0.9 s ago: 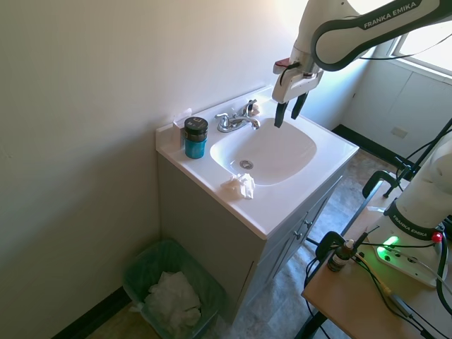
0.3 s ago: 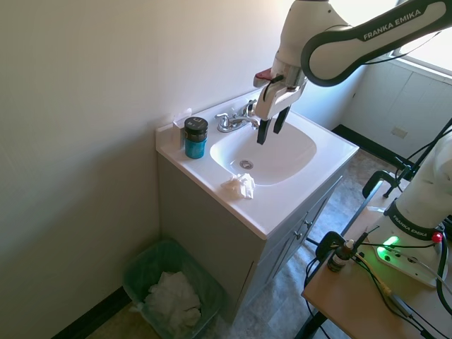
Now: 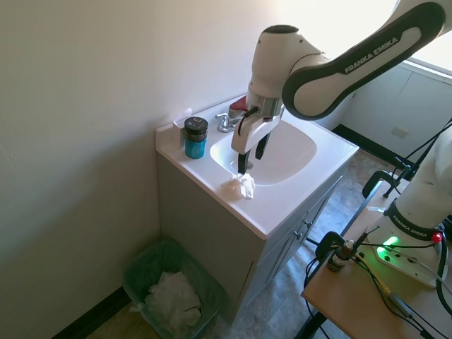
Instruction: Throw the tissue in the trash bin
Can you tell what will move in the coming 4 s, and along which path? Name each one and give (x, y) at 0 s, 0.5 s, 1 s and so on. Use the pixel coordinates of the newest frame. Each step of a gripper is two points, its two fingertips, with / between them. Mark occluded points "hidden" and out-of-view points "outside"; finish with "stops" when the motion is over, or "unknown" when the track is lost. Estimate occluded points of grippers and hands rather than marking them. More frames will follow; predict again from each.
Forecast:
crumpled white tissue: (239, 186) (239, 186) (239, 186) (242, 185) (240, 188) (205, 208) (180, 232) (180, 264) (181, 292)
robot gripper: (242, 174)/(258, 159) (231, 187)/(248, 172) (232, 186)/(246, 173) (236, 185)/(245, 176) (235, 186)/(240, 182) (200, 206)/(204, 202) (173, 221)/(177, 216) (168, 220)/(177, 211) (164, 220)/(177, 207)

